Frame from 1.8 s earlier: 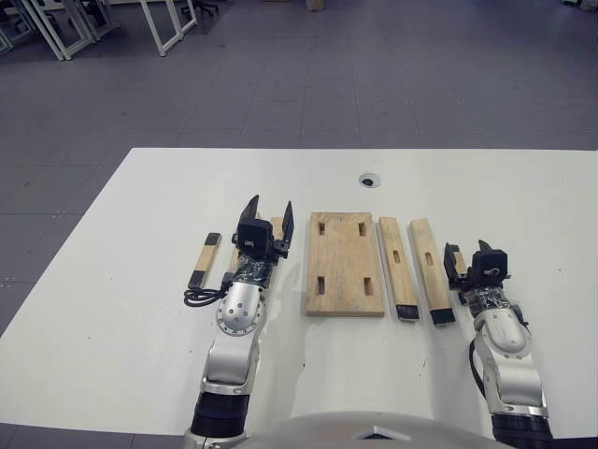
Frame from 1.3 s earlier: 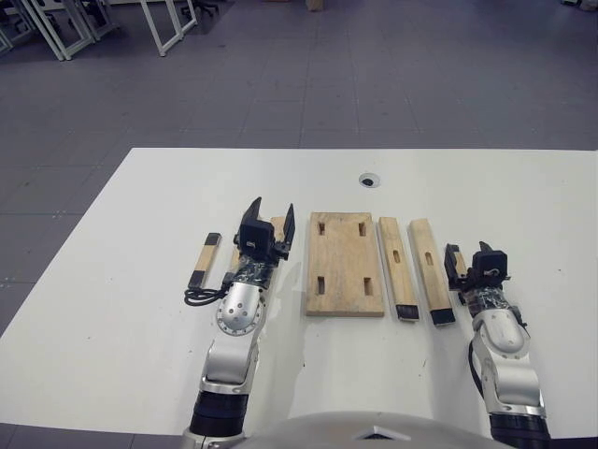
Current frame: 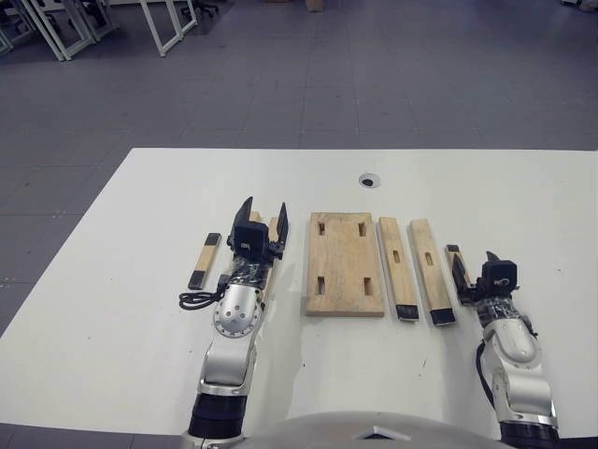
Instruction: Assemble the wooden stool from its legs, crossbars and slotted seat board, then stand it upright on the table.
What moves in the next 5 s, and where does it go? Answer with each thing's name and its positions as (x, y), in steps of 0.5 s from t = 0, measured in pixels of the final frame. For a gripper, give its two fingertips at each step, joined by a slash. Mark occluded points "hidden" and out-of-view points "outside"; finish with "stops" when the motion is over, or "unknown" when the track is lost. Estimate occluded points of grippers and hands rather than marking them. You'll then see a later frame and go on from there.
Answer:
short wooden crossbar with black ends: (460, 274) (460, 274) (458, 274) (422, 178) (391, 190) (359, 203) (346, 207) (284, 198) (230, 213) (224, 228) (228, 229)
left gripper: (251, 196)/(284, 202) (250, 201)/(282, 207) (249, 201)/(281, 206) (318, 165)/(317, 179) (322, 164)/(320, 179) (326, 163)/(323, 180) (325, 165)/(321, 180) (265, 162)/(263, 176) (214, 181)/(213, 194) (212, 197)/(209, 209) (220, 199)/(217, 210)
right gripper: (455, 254)/(487, 252) (451, 288)/(480, 287) (456, 288)/(473, 288) (424, 202)/(441, 194) (397, 213)/(411, 200) (369, 224)/(380, 206) (357, 228)/(368, 209) (363, 239)/(376, 215) (373, 249)/(388, 224) (376, 251)/(391, 228) (375, 252)/(391, 229)

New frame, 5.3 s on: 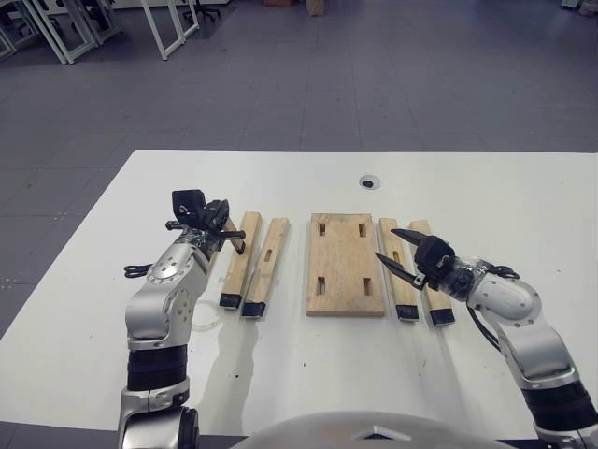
short wooden crossbar with black ends: (231, 230) (232, 231) (229, 227) (228, 227) (232, 225) (232, 224) (231, 224) (252, 194) (308, 117) (358, 106) (384, 123)
slotted wooden leg: (240, 260) (240, 260) (239, 259) (240, 258) (242, 255) (242, 255) (242, 256) (274, 228) (353, 158) (409, 153) (434, 174)
left gripper: (225, 200)/(221, 211) (228, 202)/(223, 213) (189, 189)/(210, 187) (176, 86)/(199, 83) (208, 159)/(229, 158) (186, 174)/(219, 178) (207, 242)/(236, 245) (245, 262)/(269, 265) (309, 209)/(326, 213) (351, 206)/(365, 211) (362, 224)/(377, 233)
right gripper: (375, 253)/(391, 230) (376, 251)/(392, 227) (375, 251)/(391, 228) (373, 252)/(388, 230) (372, 253)/(388, 231) (374, 254)/(391, 232) (374, 254)/(391, 233) (378, 245)/(395, 227) (388, 224)/(405, 213) (395, 198)/(388, 198) (391, 196)/(377, 197)

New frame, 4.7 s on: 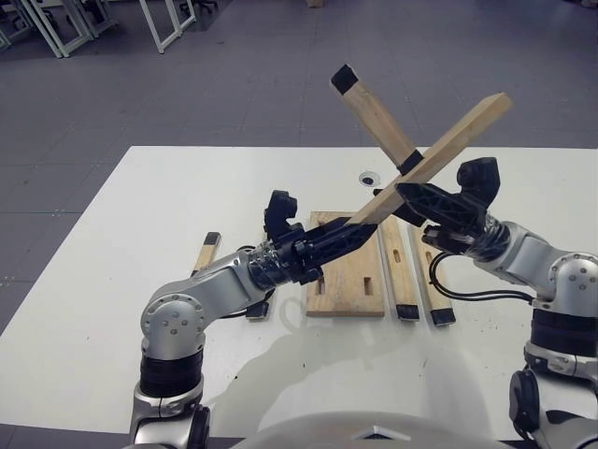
short wooden crossbar with black ends: (377, 120) (387, 125) (397, 138) (399, 152) (395, 164) (374, 176) (353, 188) (347, 194) (359, 196) stops
slotted wooden leg: (424, 168) (435, 177) (443, 187) (445, 194) (442, 199) (417, 200) (391, 201) (387, 201) (400, 205) stops
slotted wooden seat board: (344, 264) (344, 264) (344, 264) (340, 265) (335, 268) (312, 280) (311, 278) (320, 275) (328, 278) stops
left gripper: (363, 218)/(377, 224) (360, 227)/(373, 237) (312, 211)/(329, 224) (290, 220)/(304, 240) (304, 255)/(306, 288) (280, 262)/(284, 288) (282, 255)/(278, 283) (290, 251)/(287, 280) (296, 252)/(295, 282) stops
right gripper: (396, 185)/(374, 191) (393, 200)/(380, 199) (401, 209)/(390, 206) (402, 217)/(395, 213) (398, 224)/(395, 218) (378, 226)/(382, 216) (361, 228)/(369, 216) (359, 231)/(368, 217) (370, 234)/(378, 222) stops

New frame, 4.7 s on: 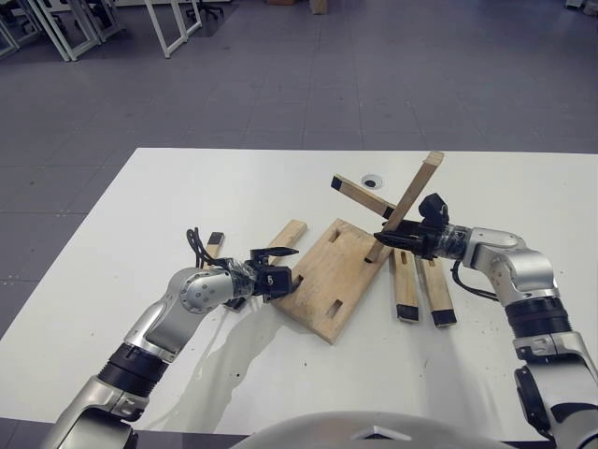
short wooden crossbar with black ends: (364, 196) (359, 198) (362, 198) (364, 197) (365, 198) (367, 197) (369, 197) (370, 198) (369, 198) (353, 174) (346, 165)
slotted wooden leg: (405, 206) (400, 206) (404, 205) (408, 205) (409, 205) (410, 206) (412, 205) (412, 205) (412, 205) (393, 178) (385, 164)
slotted wooden seat board: (332, 280) (331, 279) (334, 278) (338, 278) (338, 279) (338, 280) (340, 280) (340, 281) (341, 281) (336, 256) (336, 245)
left gripper: (299, 252)/(299, 283) (299, 252)/(299, 283) (302, 252)/(302, 282) (305, 252)/(305, 282) (305, 253)/(306, 283) (306, 253)/(306, 284) (307, 254)/(307, 285) (307, 254)/(307, 285) (303, 254)/(308, 284) (283, 244)/(308, 261) (284, 239)/(312, 253)
right gripper: (374, 235)/(382, 224) (370, 236)/(379, 223) (388, 245)/(404, 228) (406, 254)/(429, 233) (434, 65)/(466, 53) (366, 117)/(399, 98) outside (386, 110)/(420, 96) (455, 28)/(490, 24) (440, 198)/(479, 195) (426, 286)/(468, 282)

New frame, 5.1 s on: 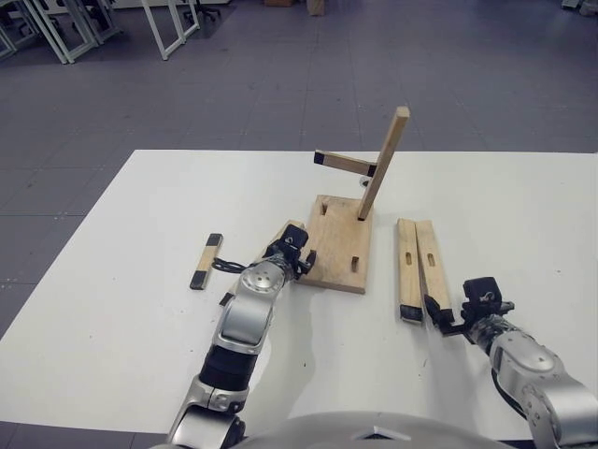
short wooden crossbar with black ends: (346, 164) (362, 175) (362, 175) (362, 175) (362, 176) (362, 175) (366, 174) stops
slotted wooden leg: (384, 163) (403, 174) (403, 174) (403, 174) (403, 175) (404, 174) (405, 165) stops
slotted wooden seat board: (336, 244) (352, 258) (352, 258) (352, 258) (352, 258) (355, 258) (375, 256) (381, 255) stops
slotted wooden leg: (408, 270) (408, 270) (408, 270) (408, 270) (408, 270) (409, 270) (427, 268) (434, 268) stops
slotted wooden leg: (433, 272) (441, 270) (454, 267) (454, 267) (457, 267) (483, 169) (457, 61) (364, 98) (316, 148) (310, 172) (283, 170)
left gripper: (286, 239)/(313, 253) (300, 256)/(329, 269) (263, 252)/(299, 264) (272, 261)/(309, 274) (273, 262)/(310, 275) (277, 263)/(314, 278) (306, 270)/(347, 290) (319, 202)/(331, 210) (338, 175)/(347, 177) (340, 178)/(351, 180) (307, 169)/(317, 170)
right gripper: (425, 296)/(468, 291) (437, 297)/(477, 294) (456, 268)/(477, 267) (463, 254)/(482, 254) (457, 280)/(481, 279) (472, 209)/(500, 213) (449, 110)/(478, 113) (410, 174)/(427, 168) (387, 226)/(399, 211) (380, 241)/(389, 223) (389, 262)/(390, 242)

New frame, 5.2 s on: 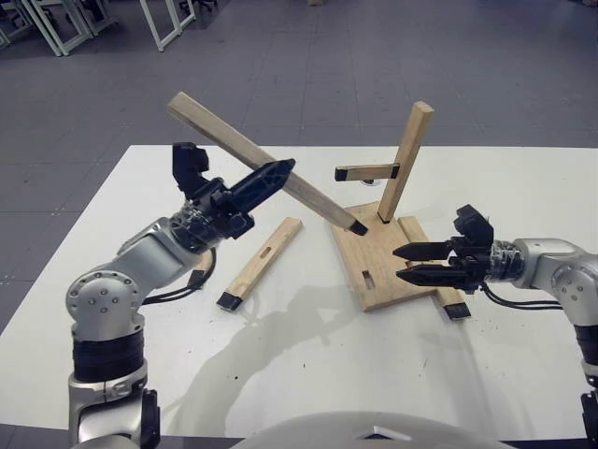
short wooden crossbar with black ends: (367, 172) (367, 172) (362, 177) (358, 206) (356, 210) (358, 208) (352, 208) (346, 209) (346, 208) (349, 209) (351, 210)
slotted wooden leg: (406, 162) (406, 162) (401, 166) (396, 190) (389, 189) (392, 188) (386, 188) stops
slotted wooden seat board: (381, 255) (381, 255) (376, 259) (382, 290) (386, 290) (386, 288) (380, 289) (375, 289) (375, 290) (378, 288) (380, 287)
slotted wooden leg: (265, 164) (260, 180) (266, 194) (270, 203) (300, 219) (301, 224) (302, 221) (303, 218) (308, 218) (311, 218) (313, 218)
left gripper: (285, 162)/(295, 161) (279, 180)/(293, 185) (284, 194)/(298, 202) (289, 202)/(302, 216) (316, 217)/(327, 232) (317, 221)/(328, 235) (317, 220)/(328, 234) (317, 220)/(328, 234) (320, 220)/(331, 235) (322, 220)/(334, 234) (323, 220)/(336, 234)
right gripper: (396, 273)/(392, 252) (406, 263)/(423, 243) (405, 274)/(399, 242) (420, 309)/(402, 283) (430, 297)/(411, 272) (428, 297)/(410, 271) (420, 289)/(408, 260) (411, 282)/(406, 248) (334, 198)/(337, 164) (326, 139)/(339, 100) (332, 107)/(350, 65)

